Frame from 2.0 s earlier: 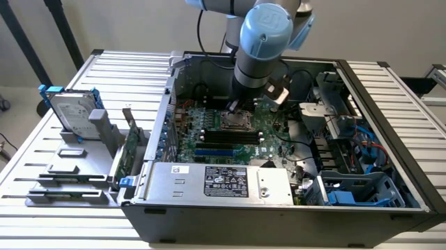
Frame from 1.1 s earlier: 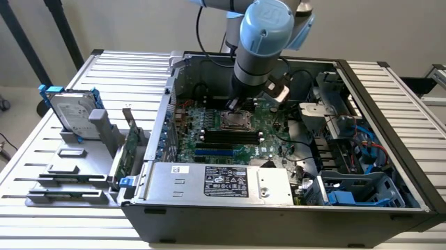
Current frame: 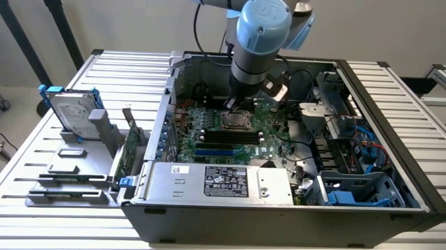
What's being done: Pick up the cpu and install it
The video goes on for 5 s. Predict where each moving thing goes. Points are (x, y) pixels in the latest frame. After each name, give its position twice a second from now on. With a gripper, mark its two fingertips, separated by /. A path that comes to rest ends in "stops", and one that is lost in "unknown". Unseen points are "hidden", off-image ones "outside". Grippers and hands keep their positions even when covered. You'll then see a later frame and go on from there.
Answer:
gripper: (239, 106)/(239, 106) (238, 106)/(238, 106) (236, 106)/(236, 106) (235, 107)/(235, 107) (235, 108)/(235, 108) (235, 109)/(235, 109) (234, 112)/(234, 112) (233, 114)/(233, 114) (232, 116)/(232, 116) (230, 118)/(230, 118) (227, 119)/(227, 118)

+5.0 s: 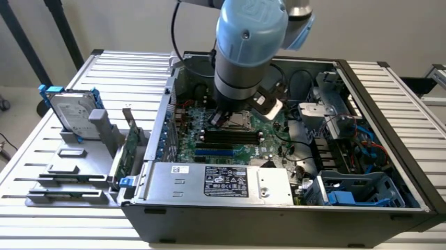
gripper: (227, 119)/(227, 118) (225, 119)/(225, 119) (222, 122)/(222, 121) (221, 123)/(222, 123) (221, 125)/(221, 124) stops

